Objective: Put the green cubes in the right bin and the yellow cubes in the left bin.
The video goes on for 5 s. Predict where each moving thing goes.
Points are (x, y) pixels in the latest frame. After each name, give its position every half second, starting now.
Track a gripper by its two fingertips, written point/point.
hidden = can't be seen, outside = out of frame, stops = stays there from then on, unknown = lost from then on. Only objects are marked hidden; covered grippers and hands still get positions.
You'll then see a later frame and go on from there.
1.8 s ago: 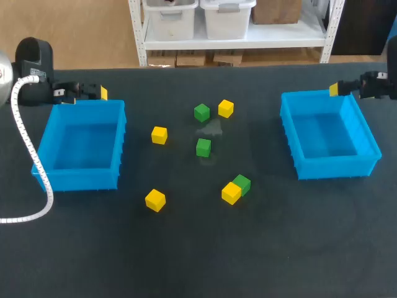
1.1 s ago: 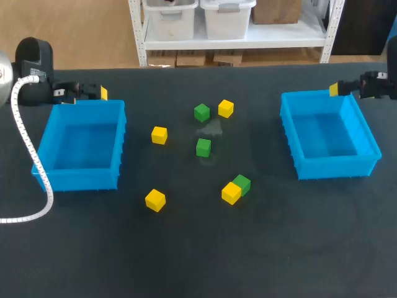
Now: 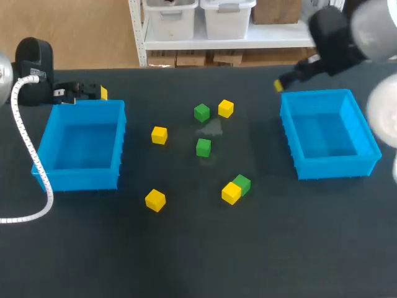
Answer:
green cube: (203, 148) (203, 148) (203, 148) (203, 148) hidden hidden (301, 97) (313, 131) (313, 140) stops
robot's right gripper: (281, 87)/(309, 74) (234, 120)/(256, 96) (206, 149)/(223, 125) (195, 161)/(210, 136) (202, 154)/(211, 140) (221, 121)/(229, 113) (281, 94)/(293, 88) (312, 124)/(327, 119) (288, 113)/(322, 97) (243, 113)/(271, 91) (210, 110)/(235, 89)

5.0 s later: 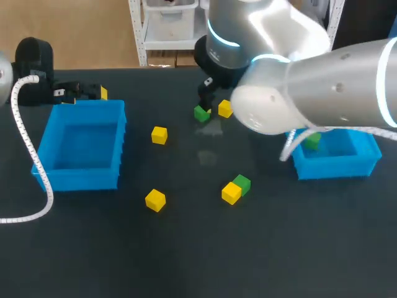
green cube: (202, 112) (202, 112) (202, 113) (209, 104) (219, 87) (273, 70) (329, 117) (334, 140) stops
robot's right gripper: (210, 110)/(235, 89) (192, 113)/(215, 93) (193, 118)/(216, 100) (203, 116)/(213, 109) (213, 89)/(222, 83) (267, 74)/(278, 69) (323, 121)/(336, 118) (319, 134)/(350, 127) (291, 128)/(326, 112) (270, 139)/(302, 119) (258, 156)/(291, 135)

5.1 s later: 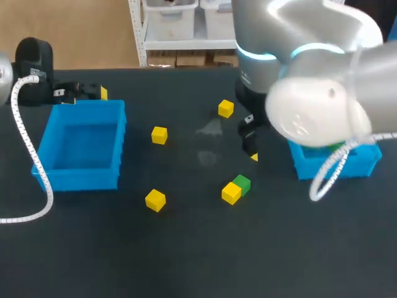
robot's right gripper: (257, 157)/(289, 137) (250, 166)/(281, 146) (243, 172)/(272, 151) (244, 178)/(273, 156) (241, 181)/(270, 158) (253, 172)/(277, 144) (263, 176)/(273, 140) (263, 174)/(260, 137) (260, 179)/(247, 145) (261, 183)/(242, 153) (257, 186)/(235, 159)

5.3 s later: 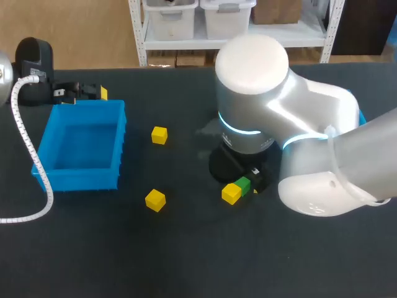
green cube: (241, 185) (240, 184) (238, 179) (256, 148) (273, 116) (301, 103) (318, 106) (322, 123) (323, 133) stops
robot's left gripper: (73, 100)/(103, 97) (73, 100)/(103, 97) (73, 100)/(103, 97) (73, 100)/(103, 97) (73, 100)/(103, 97) (73, 100)/(103, 97) (73, 100)/(103, 97) (73, 100)/(103, 97) (73, 100)/(103, 97) (73, 100)/(103, 97) (102, 91)/(130, 101)
robot's right gripper: (256, 187)/(236, 165) (250, 184)/(240, 174) (248, 179)/(240, 169) (248, 146)/(244, 135) (275, 115)/(277, 103) (308, 113)/(316, 104) (323, 116)/(335, 110) (319, 121)/(341, 110) (314, 123)/(348, 107) stops

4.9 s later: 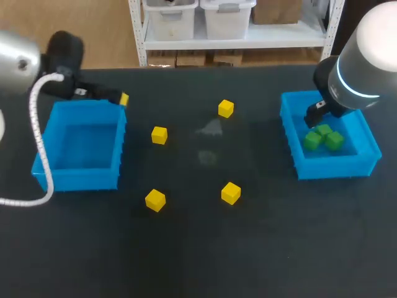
yellow cube: (159, 135) (159, 135) (159, 135) (159, 135) (159, 135) (159, 135) (159, 135) (157, 117) (114, 89) (84, 127) (87, 162)
robot's left gripper: (94, 95)/(122, 101) (122, 93)/(149, 104) (142, 105)/(172, 116) (145, 114)/(176, 125) (143, 123)/(174, 132) (141, 128)/(172, 135) (149, 133)/(167, 138) (150, 117)/(161, 119) (106, 90)/(118, 91) (75, 127)/(88, 128) (79, 119)/(111, 130)

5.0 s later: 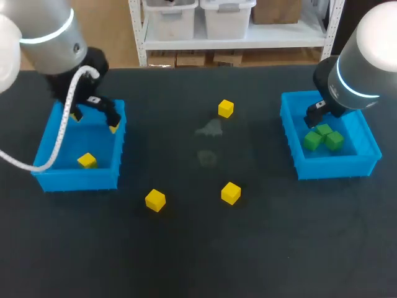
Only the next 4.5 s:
yellow cube: (155, 201) (155, 201) (155, 201) (155, 201) (155, 201) (153, 191) (151, 176) (128, 163) (93, 153) (65, 145)
robot's left gripper: (79, 119)/(111, 130) (119, 114)/(144, 134) (142, 141)/(163, 167) (140, 163)/(161, 190) (140, 182)/(165, 206) (144, 194)/(167, 215) (155, 182)/(164, 190) (123, 138)/(135, 144) (71, 129)/(86, 134) (87, 107)/(121, 121)

